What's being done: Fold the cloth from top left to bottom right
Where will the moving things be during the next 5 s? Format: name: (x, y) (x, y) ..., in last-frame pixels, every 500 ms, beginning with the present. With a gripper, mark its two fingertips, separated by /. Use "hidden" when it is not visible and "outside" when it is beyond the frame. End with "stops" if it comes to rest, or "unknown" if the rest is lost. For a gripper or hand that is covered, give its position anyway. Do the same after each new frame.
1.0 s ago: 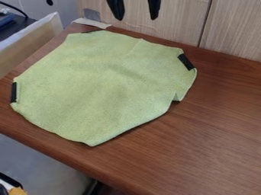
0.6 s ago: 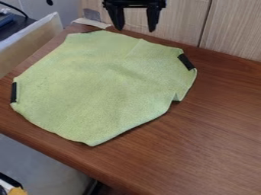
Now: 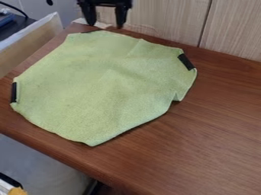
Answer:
green cloth with black tabs: (100, 85) (100, 85) (100, 85) (100, 85) (100, 85) (101, 85) (105, 81) (107, 81) (107, 87) (108, 92) (108, 92)
black robot gripper: (91, 25)/(120, 28) (81, 25)/(107, 27) (75, 30)/(99, 32) (75, 35)/(95, 37) (77, 38)/(91, 41) (82, 38)/(90, 41) (90, 26)/(96, 28) (94, 32)/(101, 34) (96, 58)/(102, 60) (96, 79)/(105, 82) (93, 80)/(113, 86)

